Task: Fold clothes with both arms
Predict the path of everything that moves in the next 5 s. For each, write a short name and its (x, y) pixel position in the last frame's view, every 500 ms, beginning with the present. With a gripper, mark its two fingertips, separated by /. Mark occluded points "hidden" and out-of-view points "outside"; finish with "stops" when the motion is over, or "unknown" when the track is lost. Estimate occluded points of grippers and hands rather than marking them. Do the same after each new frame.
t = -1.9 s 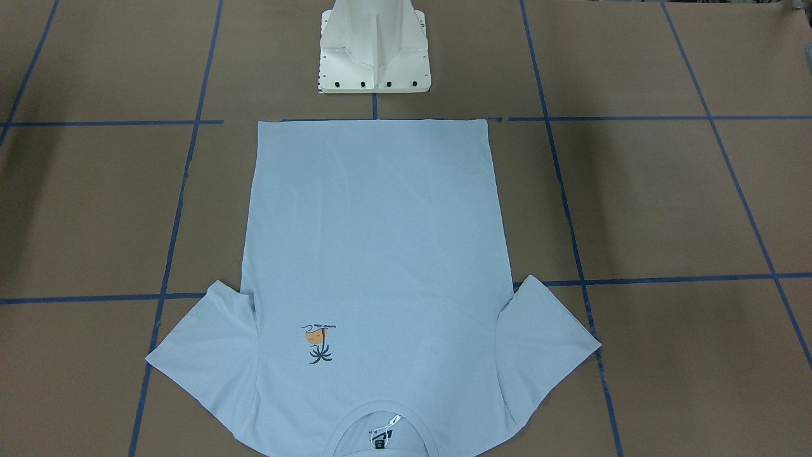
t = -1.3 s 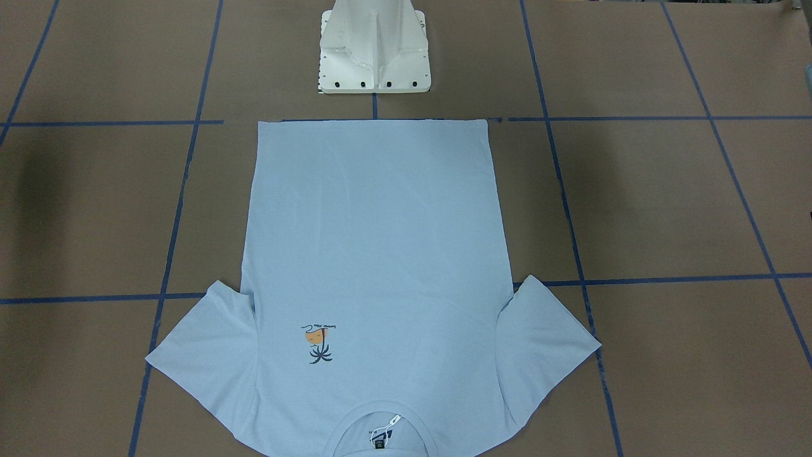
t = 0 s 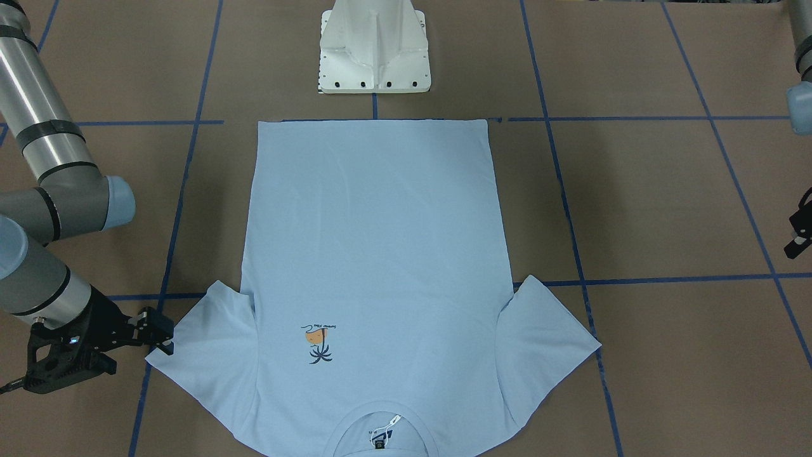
robot's left gripper: outside/(790, 257) outside/(789, 257) outside/(789, 256) outside/(789, 255) outside/(789, 255) outside/(783, 250) outside/(782, 251) outside/(778, 266) (732, 325)/(677, 320) (651, 346)/(601, 345) (620, 342)/(576, 342)
robot's right gripper: (170, 352)/(117, 370) (174, 351)/(124, 367) (180, 346)/(139, 359) (173, 350)/(152, 357) (172, 354)/(171, 355) (243, 336)/(243, 336) (314, 372)/(312, 373) (331, 371)/(296, 383) (322, 321)/(265, 329) (276, 289)/(217, 296) (268, 288)/(208, 295)

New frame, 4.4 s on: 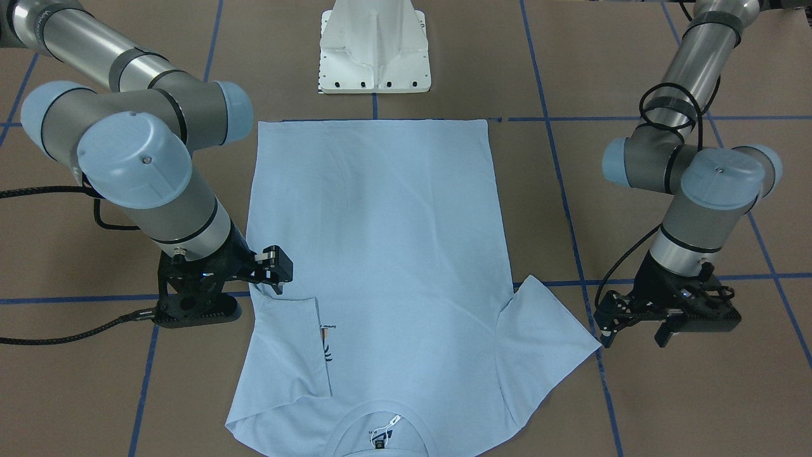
robot's left gripper: (659, 343)/(608, 343) (621, 343)/(577, 342) (618, 348)/(578, 349) (610, 351)/(573, 352) (602, 351)/(575, 351) (584, 351)/(583, 351) (535, 340)/(534, 340) (446, 336)/(446, 337) (430, 346)/(429, 346) (428, 355)/(427, 355) (425, 358)/(422, 358)
robot's right gripper: (280, 291)/(221, 298) (268, 288)/(209, 295) (263, 291)/(204, 297) (260, 292)/(202, 298) (258, 293)/(200, 298) (255, 295)/(198, 300) (254, 296)/(197, 300) (248, 299)/(191, 303) stops

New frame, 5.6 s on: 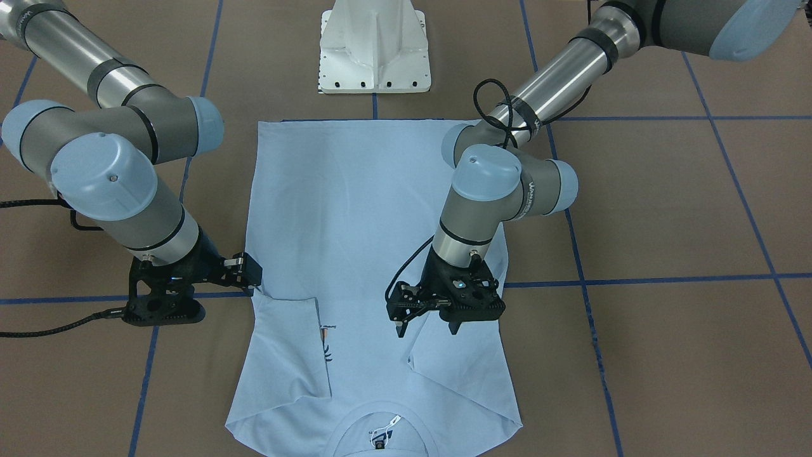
robot's left gripper: (448, 335)/(400, 337) (496, 263)/(448, 262) (528, 200)/(479, 196) (528, 194)/(478, 188) (527, 194)/(478, 188) (526, 194)/(476, 188) (525, 194)/(475, 187) (526, 194)/(476, 188) (535, 171)/(492, 171) (501, 120)/(467, 127) (495, 120)/(464, 130)
robot's right gripper: (250, 293)/(195, 296) (274, 223)/(226, 226) (276, 154)/(234, 158) (279, 138)/(240, 141) (284, 131)/(246, 135) (283, 129)/(253, 132) (274, 131)/(263, 132) (269, 130)/(268, 130) stops

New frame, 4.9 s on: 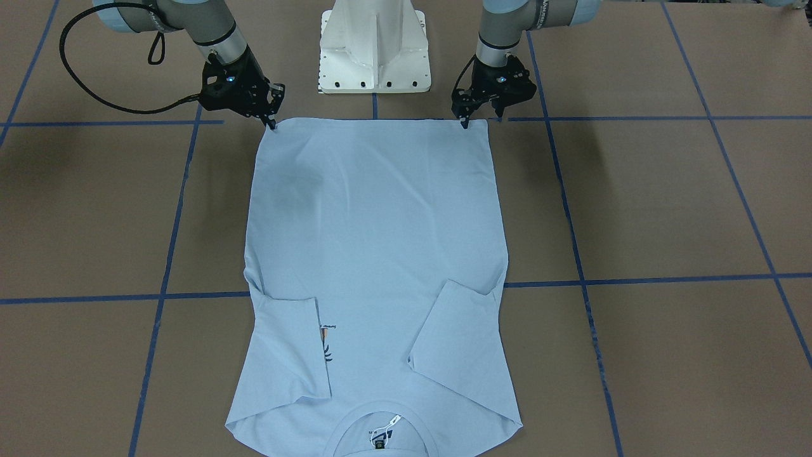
light blue T-shirt: (376, 298) (376, 298) (376, 298) (376, 298) (377, 292) (376, 270) (375, 242) (375, 235) (376, 256) (377, 271) (378, 279)
robot's left gripper: (497, 118)/(465, 128) (492, 125)/(467, 133) (488, 126)/(469, 133) (478, 127)/(476, 128) (476, 115)/(475, 115) (475, 72)/(474, 72) (473, 51)/(472, 51) (484, 77)/(483, 77) (494, 138)/(493, 138) (514, 222)/(513, 222) (530, 282)/(529, 282)
robot's right gripper: (273, 129)/(272, 129) (272, 130)/(271, 130) (272, 131)/(271, 131) (271, 132)/(270, 132) (267, 126)/(266, 126) (255, 78)/(254, 78) (251, 61)/(251, 61) (264, 114)/(263, 114) (252, 170)/(251, 171) (255, 233)/(254, 233) (256, 300)/(255, 300)

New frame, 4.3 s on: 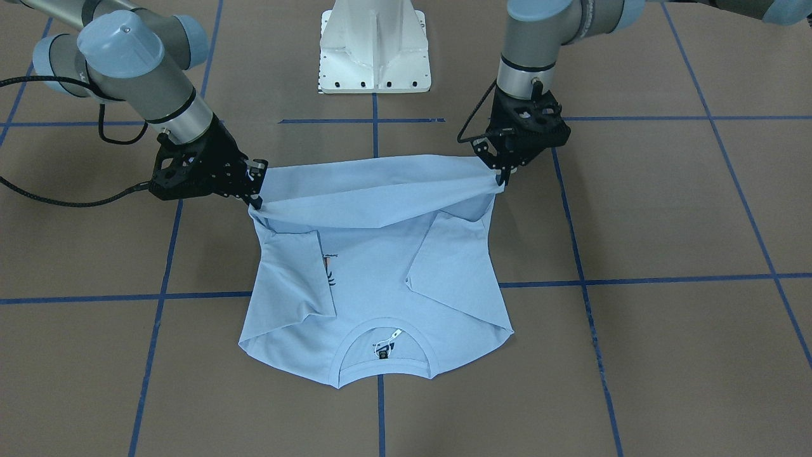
light blue T-shirt: (377, 268) (377, 275) (378, 283) (379, 286) (379, 287) (379, 287) (379, 287) (379, 287) (379, 286) (379, 286) (358, 255)
robot's left gripper: (502, 183)/(501, 183) (525, 261)/(524, 261) (535, 299)/(534, 299) (538, 315)/(538, 315) (527, 325)/(526, 325) (526, 327)/(524, 327) (544, 319)/(504, 328) (544, 312)/(497, 324) (540, 310)/(495, 322) stops
robot's right gripper: (259, 207)/(258, 208) (255, 270)/(254, 270) (250, 328)/(249, 328) (244, 345)/(243, 345) (245, 346)/(244, 346) (249, 347)/(239, 346) (276, 322)/(232, 319) (280, 241)/(240, 243) (274, 224)/(238, 225) (263, 223)/(256, 223) (254, 182)/(254, 182)

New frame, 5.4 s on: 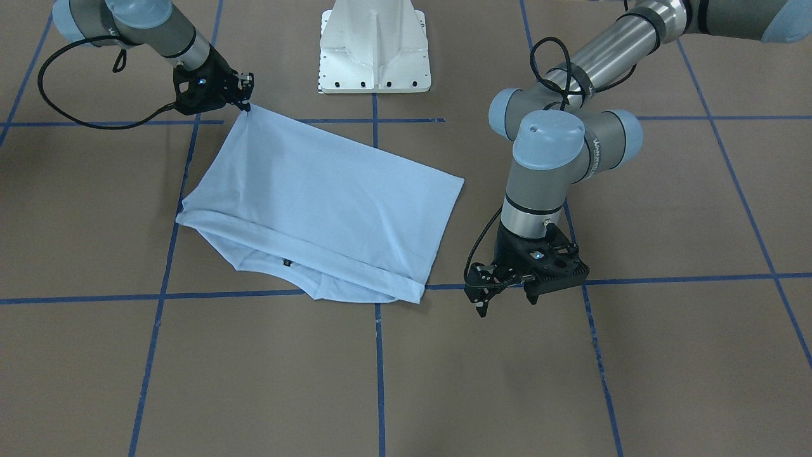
light blue T-shirt: (325, 209) (318, 196) (315, 190) (315, 190) (315, 190) (315, 190) (315, 190) (317, 192) (320, 195) (334, 212) (353, 235)
robot's left gripper: (529, 303)/(482, 314) (521, 296)/(475, 306) (510, 249)/(469, 257) (466, 186)/(436, 200) (458, 168)/(433, 183) (458, 168)/(437, 181) (455, 166)/(435, 177) (449, 169)/(439, 175) (446, 176)/(446, 177) (476, 217)/(476, 217) (484, 284)/(483, 284)
robot's right gripper: (249, 111)/(248, 111) (265, 56)/(248, 61) (277, 70)/(241, 80) (268, 98)/(231, 109) (269, 102)/(231, 113) (271, 103)/(233, 114) (270, 104)/(233, 114) (269, 104)/(232, 115) (269, 105)/(232, 116) (267, 107)/(230, 117) (264, 110)/(227, 120)

